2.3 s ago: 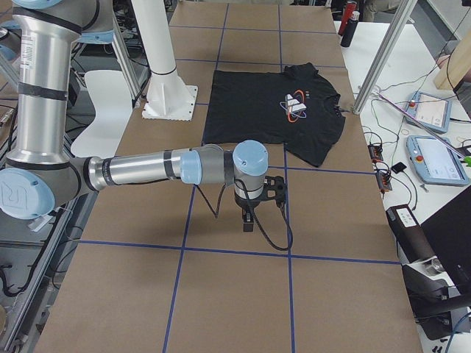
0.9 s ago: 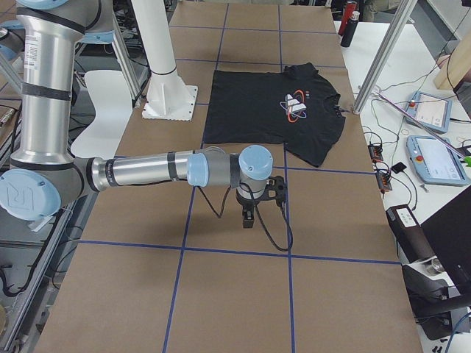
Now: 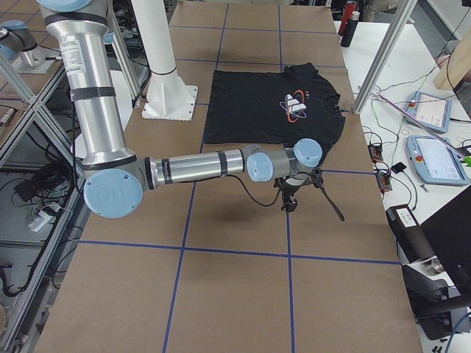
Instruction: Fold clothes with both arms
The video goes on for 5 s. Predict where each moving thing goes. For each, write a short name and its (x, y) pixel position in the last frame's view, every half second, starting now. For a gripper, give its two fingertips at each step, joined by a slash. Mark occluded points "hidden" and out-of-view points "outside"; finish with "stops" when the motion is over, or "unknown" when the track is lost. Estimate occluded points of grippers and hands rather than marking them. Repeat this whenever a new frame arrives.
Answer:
robot's left gripper: outside outside outside outside outside outside outside outside outside outside/(276, 2) (293, 17)/(289, 21)
robot's right gripper: (275, 187)/(283, 208) (297, 183)/(305, 202) (308, 159)/(312, 174) (315, 157)/(316, 170) (316, 159)/(317, 169) (317, 162)/(317, 163) (320, 141)/(320, 141) (311, 121)/(311, 121) (310, 117)/(310, 117) (311, 108)/(310, 117) (305, 97)/(302, 112)

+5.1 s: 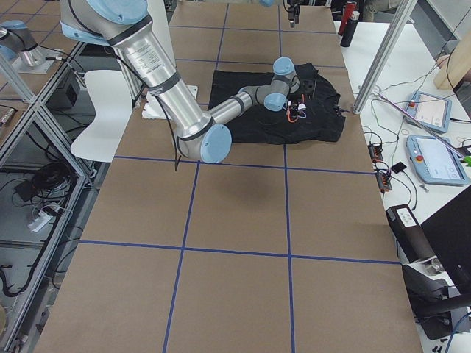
robot's left gripper: (296, 24)/(291, 28) (304, 44)/(301, 49) (309, 53)/(308, 57) (309, 61)/(308, 64) (309, 63)/(309, 64) (310, 63)/(310, 65) (310, 64)/(309, 64) (310, 62)/(310, 62) (307, 69)/(307, 69) (314, 75)/(314, 75) (314, 77)/(315, 79)
robot's right gripper: (301, 99)/(298, 115) (284, 105)/(281, 122) (280, 110)/(277, 127) (279, 112)/(275, 129) stops

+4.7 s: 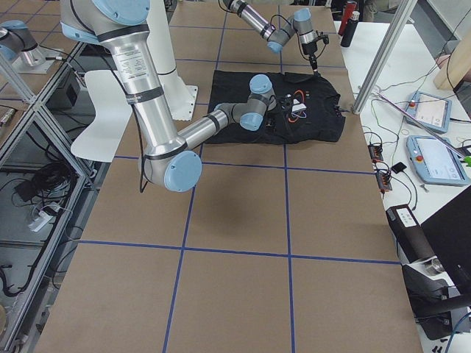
robot's left gripper: (315, 76)/(315, 77) (312, 75)/(312, 77) (297, 67)/(297, 68) (287, 59)/(287, 59) (285, 55)/(284, 54) (284, 54)/(283, 52) (285, 54)/(284, 53) (285, 54)/(284, 53) (285, 54)/(284, 53) (278, 56)/(279, 54) (250, 60)/(252, 58)
robot's right gripper: (278, 114)/(274, 130) (277, 113)/(274, 129) (259, 110)/(252, 125) (233, 123)/(223, 135) (222, 130)/(212, 140) (213, 133)/(204, 141) (210, 133)/(202, 141) (210, 137)/(202, 145) (206, 142)/(205, 143) (201, 139)/(201, 139) (194, 137)/(194, 137)

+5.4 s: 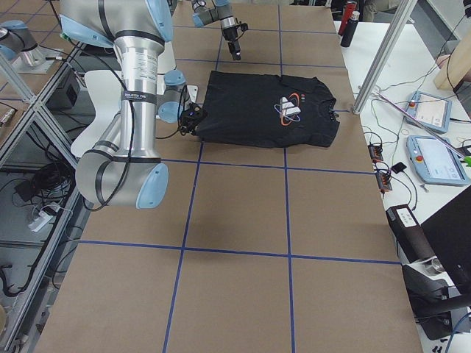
black T-shirt: (267, 110) (267, 110) (267, 110) (267, 110) (267, 110) (267, 110) (266, 110) (262, 108) (258, 106) (263, 106) (272, 107)
robot's left gripper: (235, 61)/(239, 61) (222, 67)/(227, 69) (214, 69)/(217, 72) (210, 71)/(213, 73) (210, 71)/(212, 74) (211, 72)/(212, 73) (212, 68)/(212, 68) (208, 60)/(208, 60) (202, 53)/(202, 53) (215, 52)/(215, 52) (247, 50)/(247, 50)
robot's right gripper: (194, 135)/(194, 135) (194, 134)/(194, 134) (194, 134)/(194, 134) (194, 134)/(194, 134) (194, 134)/(194, 134) (194, 134)/(194, 134) (194, 133)/(194, 133) (191, 130)/(191, 131) (188, 126)/(188, 126) (209, 122)/(209, 122) (244, 112)/(243, 112)

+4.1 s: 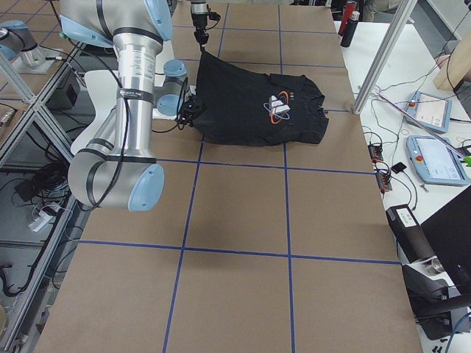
black T-shirt: (257, 106) (266, 106) (274, 107) (283, 107) (286, 107) (289, 107) stops
robot's left gripper: (203, 53)/(203, 53) (223, 52)/(223, 52) (255, 48)/(255, 48) (277, 47)/(277, 47) (293, 55)/(293, 55) (304, 63)/(304, 63) (305, 64)/(305, 64) (307, 60)/(309, 60) (311, 55)/(314, 55) stops
robot's right gripper: (191, 126)/(191, 126) (218, 119)/(218, 119) (253, 113)/(253, 113) (284, 120)/(284, 120) (308, 126)/(307, 126) (316, 137)/(316, 137) (318, 139)/(318, 140) (323, 130)/(318, 136) (305, 126)/(298, 134) (276, 126)/(267, 137) (267, 129)/(257, 139)

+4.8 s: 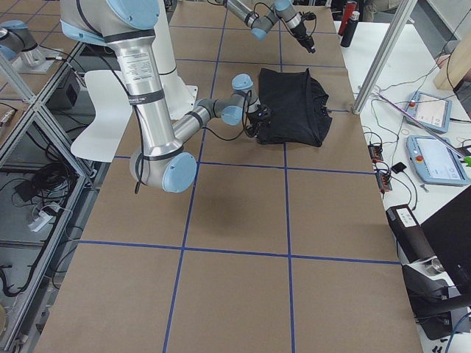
black T-shirt: (292, 107) (292, 107) (292, 107) (287, 110) (281, 112) (275, 114) (261, 117) (247, 120) (237, 122) stops
robot's left gripper: (310, 53)/(313, 53) (310, 53)/(313, 53) (309, 53)/(312, 53) (307, 53)/(310, 53) (307, 53)/(310, 53) (307, 51)/(310, 51) (299, 51)/(302, 51) (283, 54)/(286, 54) (259, 66)/(263, 67) (249, 74)/(253, 77) (246, 77)/(250, 80)
robot's right gripper: (268, 128)/(259, 138) (264, 131)/(255, 140) (263, 134)/(256, 142) (260, 136)/(260, 137) (257, 134)/(257, 134) (225, 128)/(225, 128) (183, 124)/(183, 124) (172, 107)/(166, 114) (211, 93)/(198, 106) (237, 95)/(224, 108) (242, 96)/(229, 110)

